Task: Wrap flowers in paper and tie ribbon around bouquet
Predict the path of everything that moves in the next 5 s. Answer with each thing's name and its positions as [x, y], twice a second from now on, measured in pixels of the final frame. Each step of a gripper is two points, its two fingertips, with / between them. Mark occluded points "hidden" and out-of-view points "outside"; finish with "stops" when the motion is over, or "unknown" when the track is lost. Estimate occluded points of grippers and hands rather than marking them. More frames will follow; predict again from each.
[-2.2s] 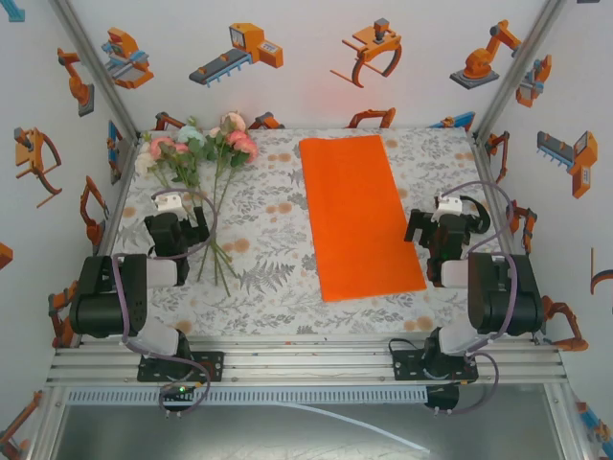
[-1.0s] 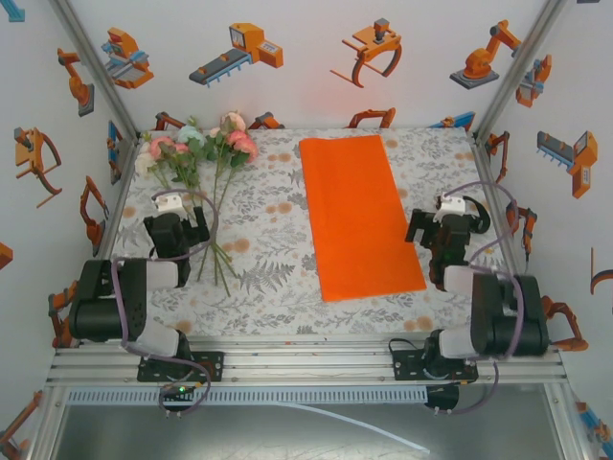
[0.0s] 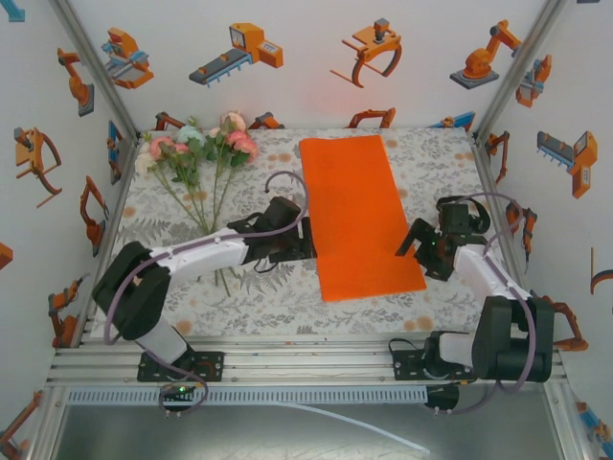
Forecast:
orange wrapping paper: [359, 217] [360, 214] [361, 213] [361, 214] [361, 214] [361, 213] [362, 211] [363, 210] [357, 211] [337, 205] [324, 203]
robot's left gripper: [290, 240]/[310, 238] [308, 250]/[327, 247] [316, 249]/[334, 246] [316, 249]/[334, 246] [316, 249]/[334, 246] [309, 246]/[331, 244] [367, 240]/[388, 257] [362, 241]/[362, 241] [324, 233]/[324, 233] [270, 233]/[270, 233] [230, 243]/[247, 236]
robot's right gripper: [407, 242]/[433, 260] [402, 242]/[427, 260] [407, 241]/[432, 261] [405, 244]/[430, 263] [404, 239]/[427, 257] [407, 241]/[408, 241] [403, 228]/[403, 228] [405, 217]/[415, 232] [403, 243]/[403, 243] [408, 255]/[408, 255] [412, 254]/[415, 258]

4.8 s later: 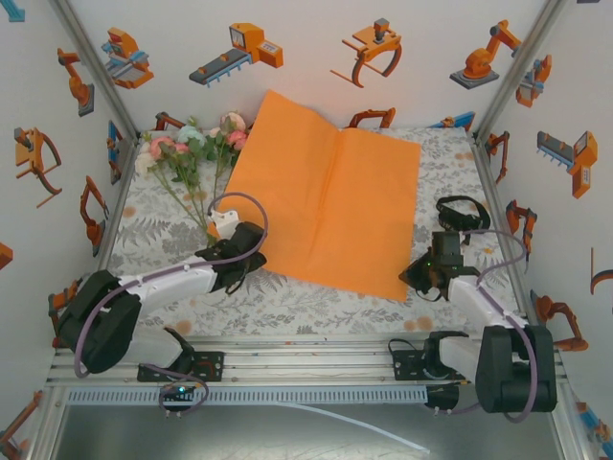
orange wrapping paper: [324, 201] [325, 205] [325, 205] [342, 222] [332, 227] [333, 227] [335, 228] [329, 228] [322, 228] stops
black ribbon: [464, 218] [464, 218] [464, 218] [465, 224] [462, 230] stops
robot's left gripper: [241, 245]/[249, 241] [239, 228]/[250, 223] [277, 231]/[279, 230] [271, 216]/[274, 215] [261, 220]/[273, 216] [224, 204]/[238, 200] [183, 212]/[197, 204] [174, 201]/[184, 195] [184, 184]/[192, 180] [188, 179]/[197, 174] [189, 179]/[192, 178]
robot's right gripper: [413, 268]/[413, 268] [413, 223]/[414, 224] [405, 225]/[405, 225] [400, 268]/[400, 268] [410, 230]/[410, 230] [392, 227]/[394, 228] [392, 240]/[393, 242] [372, 222]/[375, 225] [363, 225]/[366, 227] [361, 224]/[365, 226] [369, 199]/[376, 204]

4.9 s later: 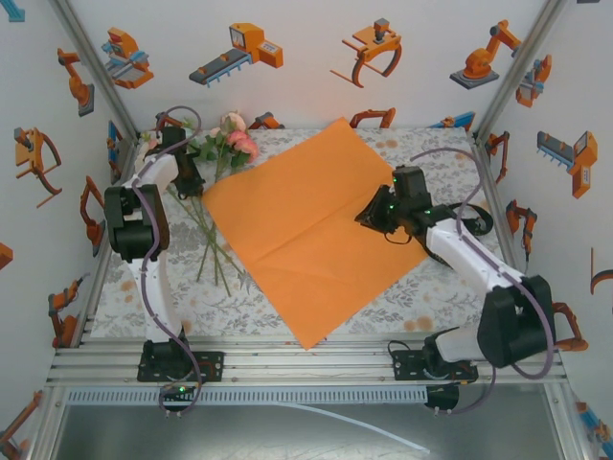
pale blue flower: [200, 186] [210, 137] [276, 125] [302, 157] [300, 180] stops
peach flower: [219, 185] [219, 185] [219, 185] [219, 185] [219, 185] [219, 185] [219, 185] [219, 185] [218, 185] [217, 186] [204, 175]
robot's left gripper: [191, 182]/[195, 181] [175, 134]/[178, 133] [282, 111]/[285, 111] [296, 155]/[299, 154] [291, 162]/[301, 160] [202, 137]/[212, 133] [195, 170]/[204, 166] [208, 166]/[216, 163] [207, 164]/[214, 162] [210, 172]/[219, 170] [200, 163]/[204, 163]
robot's right gripper: [365, 205]/[371, 209] [379, 196]/[389, 202] [375, 204]/[398, 213] [368, 210]/[392, 218] [368, 210]/[392, 218] [374, 209]/[397, 217] stops

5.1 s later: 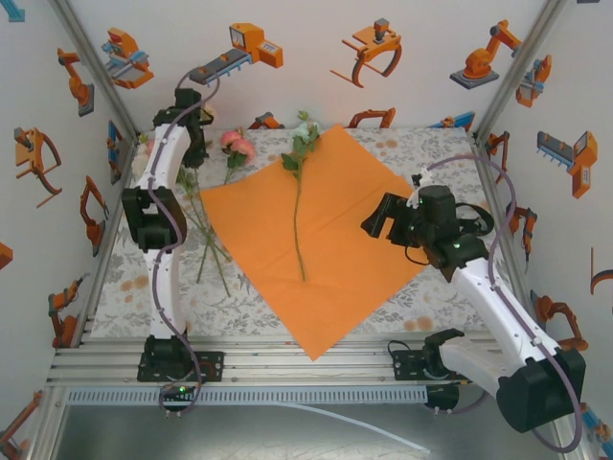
peach flower: [201, 172] [264, 154] [316, 145] [322, 168] [320, 186] stops
pink flower: [222, 195] [222, 195] [222, 195] [222, 195] [222, 195] [222, 195] [222, 195] [217, 191] [212, 188] [207, 185] [262, 185]
robot's left gripper: [192, 152]/[195, 151] [210, 110]/[214, 110] [321, 134]/[324, 134] [323, 152]/[326, 152] [317, 150]/[324, 151] [214, 139]/[223, 138] [220, 162]/[230, 162] [222, 164]/[233, 166] [223, 168]/[232, 169] [205, 158]/[206, 158] [213, 98]/[215, 98]

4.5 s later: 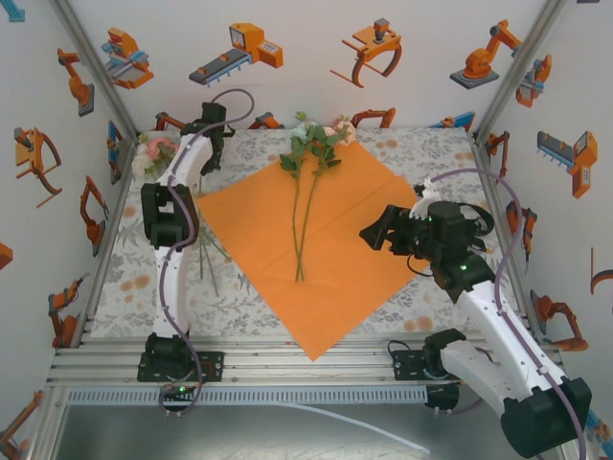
pink flower: [207, 185] [262, 185] [317, 184] [336, 190] [345, 196] stops
pink flower: [185, 203] [180, 206] [175, 208] [173, 209] [173, 209] [173, 209] [174, 209] [174, 209] [174, 186] [290, 117] [329, 167]
robot's left gripper: [204, 157]/[205, 157] [215, 97]/[217, 97] [347, 140]/[348, 140] [343, 153]/[347, 154] [313, 145]/[322, 147] [153, 158]/[163, 154] [166, 193]/[176, 191] [170, 196]/[175, 196] [169, 166]/[169, 166] [319, 111]/[319, 111] [325, 151]/[325, 151]

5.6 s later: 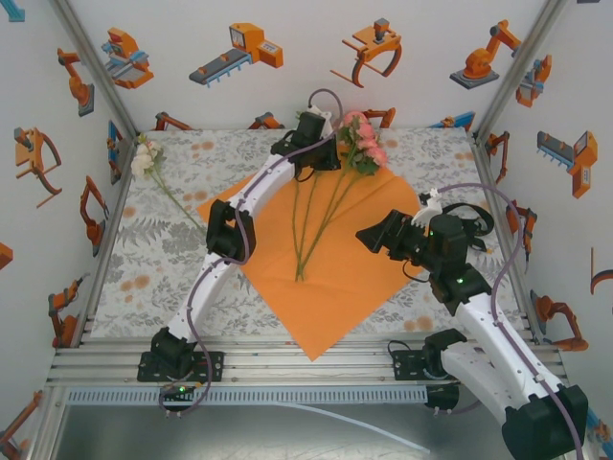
white flower: [172, 195] [172, 195] [172, 195] [171, 196] [169, 197] [199, 189] [276, 167] [335, 151] [321, 161] [322, 174] [322, 174]
robot's left gripper: [336, 152]/[341, 152] [241, 144]/[249, 141] [142, 171]/[153, 166] [152, 181]/[163, 177] [157, 179]/[161, 178] [156, 163]/[156, 163] [262, 102]/[262, 102] [334, 122]/[334, 122] [324, 132]/[328, 132] [283, 139]/[288, 138] [243, 199]/[243, 199]
robot's right gripper: [369, 219]/[387, 225] [370, 220]/[387, 226] [369, 222]/[386, 228] [370, 225]/[388, 230] [371, 223]/[389, 228] [375, 223]/[393, 228] [376, 222]/[394, 228] [381, 225]/[400, 231] [378, 227]/[397, 233] [388, 217]/[406, 227] [409, 219]/[409, 219]

